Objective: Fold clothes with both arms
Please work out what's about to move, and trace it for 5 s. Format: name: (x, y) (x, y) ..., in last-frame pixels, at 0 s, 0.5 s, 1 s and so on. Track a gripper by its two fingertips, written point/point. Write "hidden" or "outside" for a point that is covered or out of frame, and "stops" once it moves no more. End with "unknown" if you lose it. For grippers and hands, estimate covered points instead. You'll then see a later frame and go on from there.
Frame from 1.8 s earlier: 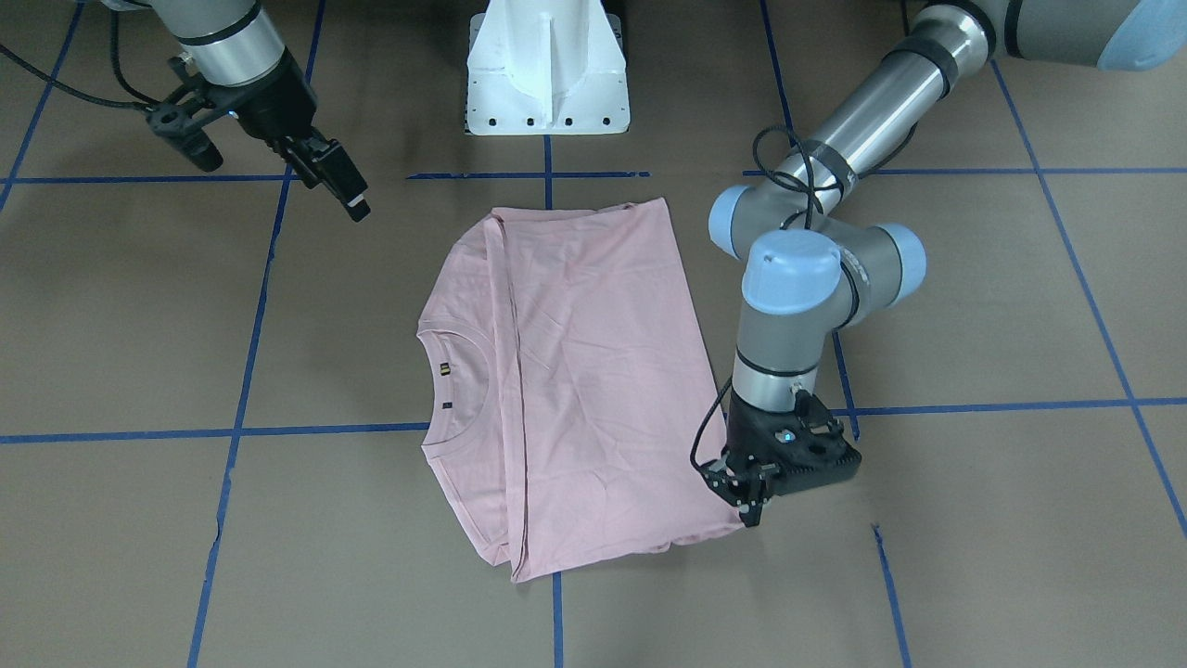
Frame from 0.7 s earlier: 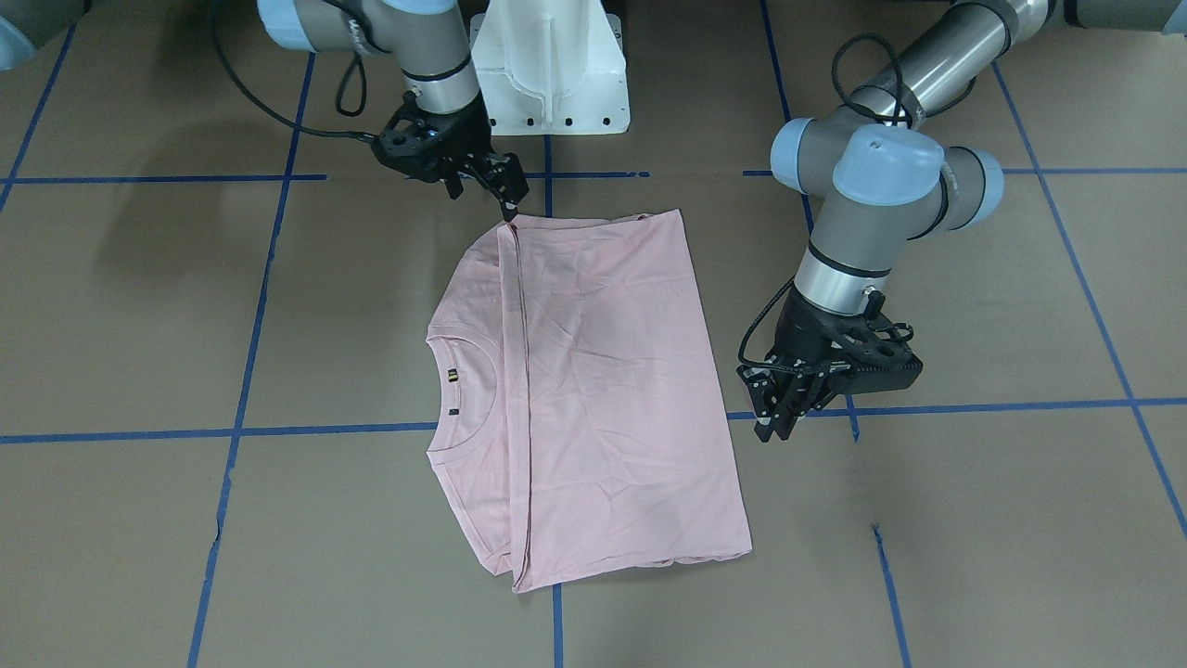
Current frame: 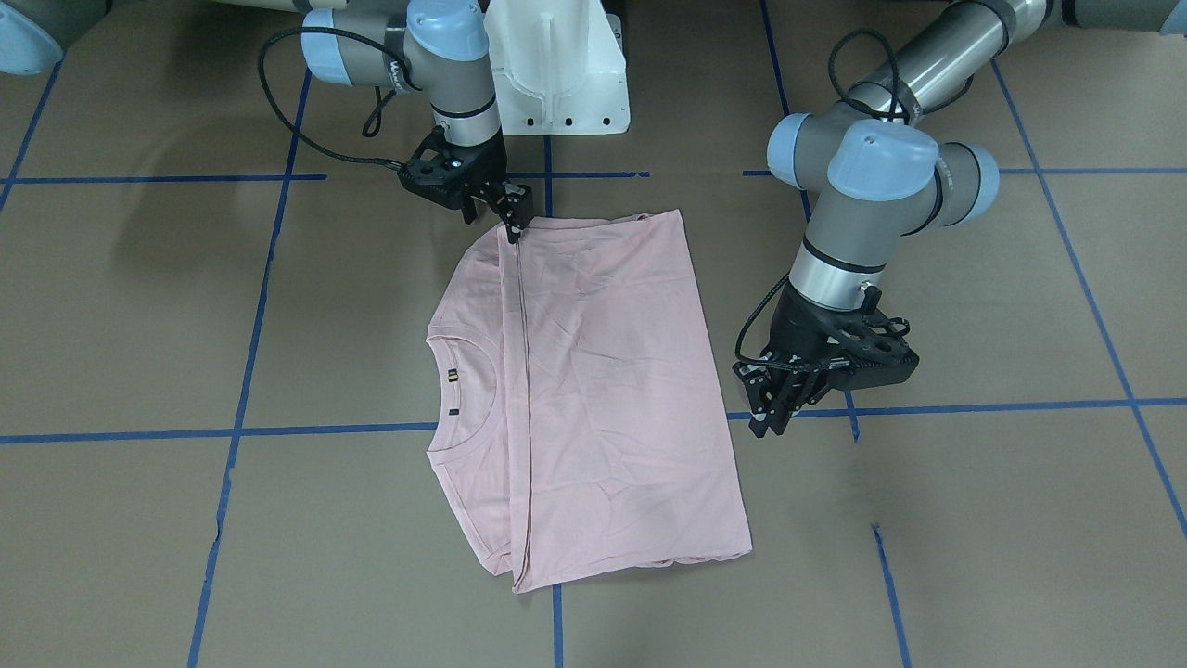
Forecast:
robot's left gripper: (774, 432)/(757, 435) (772, 432)/(755, 435) (774, 431)/(757, 434) (776, 427)/(759, 430) (776, 427)/(759, 430) (777, 426)/(760, 430) (778, 426)/(761, 430) (765, 413)/(748, 416) (701, 304)/(687, 307) (691, 241)/(678, 245) (687, 223)/(668, 229)
robot's right gripper: (514, 241)/(474, 223) (516, 241)/(484, 226) (507, 241)/(492, 233) (507, 242)/(490, 234) (511, 244)/(479, 229) (507, 245)/(480, 232) (497, 238)/(496, 238) (498, 233)/(497, 233) (495, 214)/(494, 214) (488, 205)/(488, 205) (489, 204)/(488, 204)

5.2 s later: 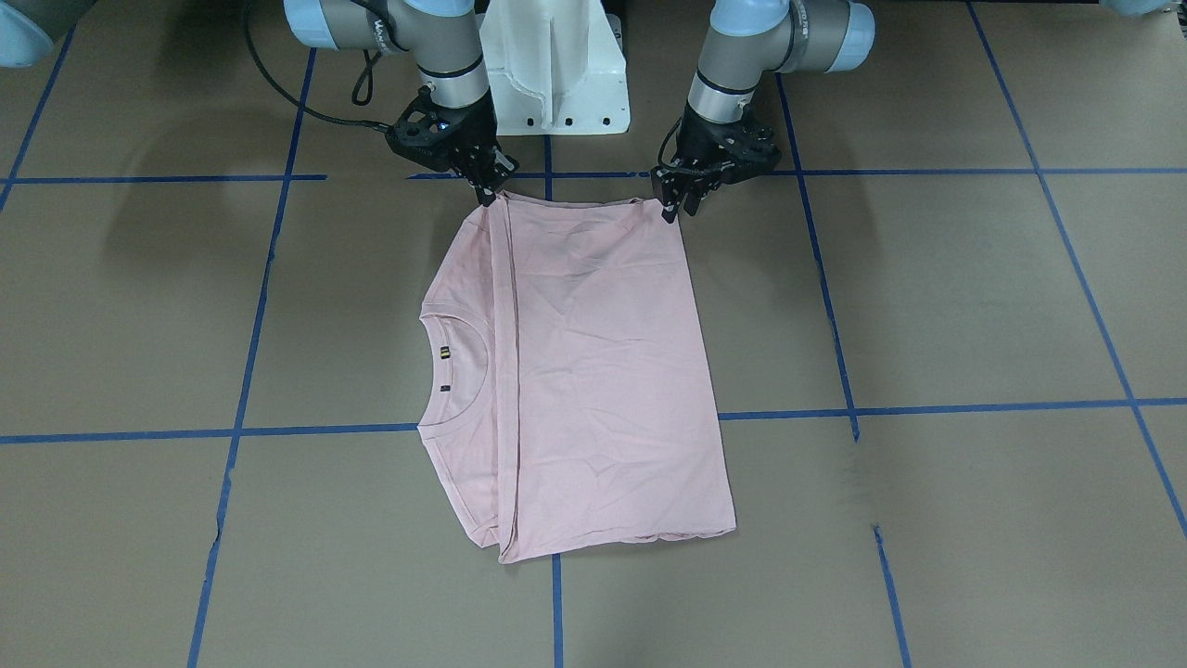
pink t-shirt: (571, 377) (571, 377) (571, 377) (571, 377) (569, 369) (554, 322) (552, 329) (554, 350) (556, 372) stops
robot's left gripper: (687, 215)/(667, 222) (677, 200)/(658, 206) (673, 198)/(658, 202) (665, 198)/(664, 198) (657, 154)/(656, 154) (653, 166)/(653, 166) (681, 280)/(681, 280) (679, 346)/(678, 346) (689, 382)/(688, 382) (729, 474)/(712, 478) (768, 484)/(733, 489)
robot's right gripper: (489, 204)/(488, 204) (489, 204)/(488, 203) (489, 203)/(489, 203) (489, 204)/(488, 204) (480, 164)/(479, 163) (459, 159)/(459, 159) (454, 282)/(454, 282) (465, 358)/(464, 357) (468, 385)/(467, 384) (454, 480)/(440, 471) (424, 527)/(368, 495)

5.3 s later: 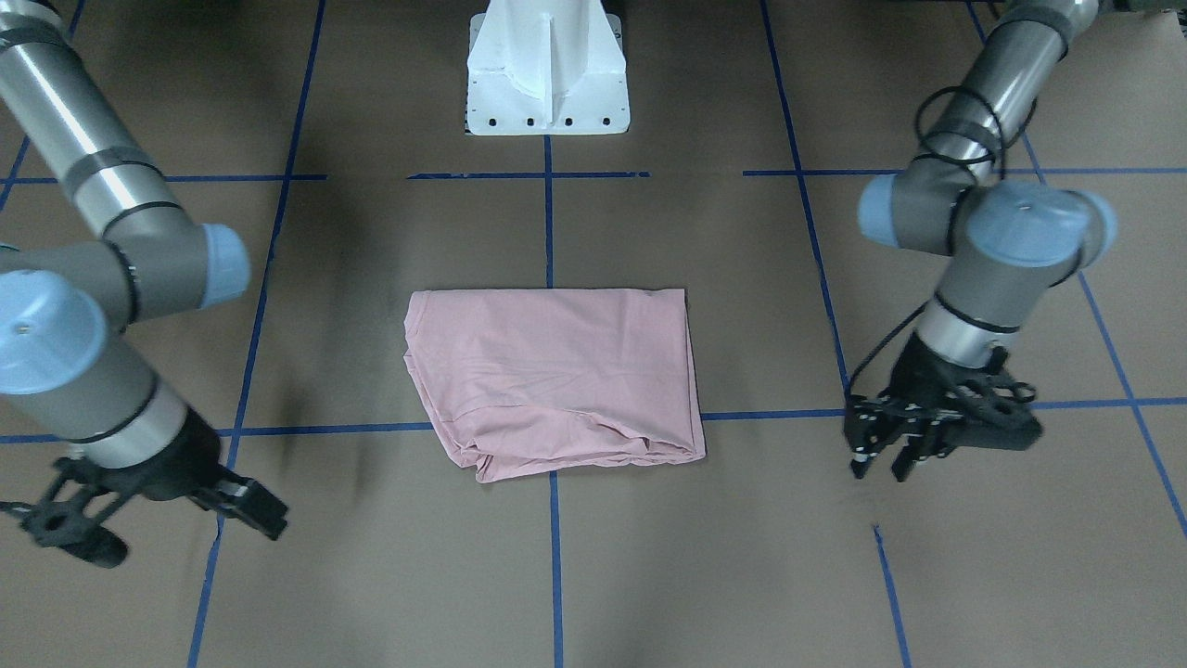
robot's left gripper: (898, 477)/(859, 474) outside/(1176, 393) outside outside outside outside outside outside outside stops
robot's right gripper: (280, 532)/(218, 505) outside outside outside outside outside outside outside outside outside outside

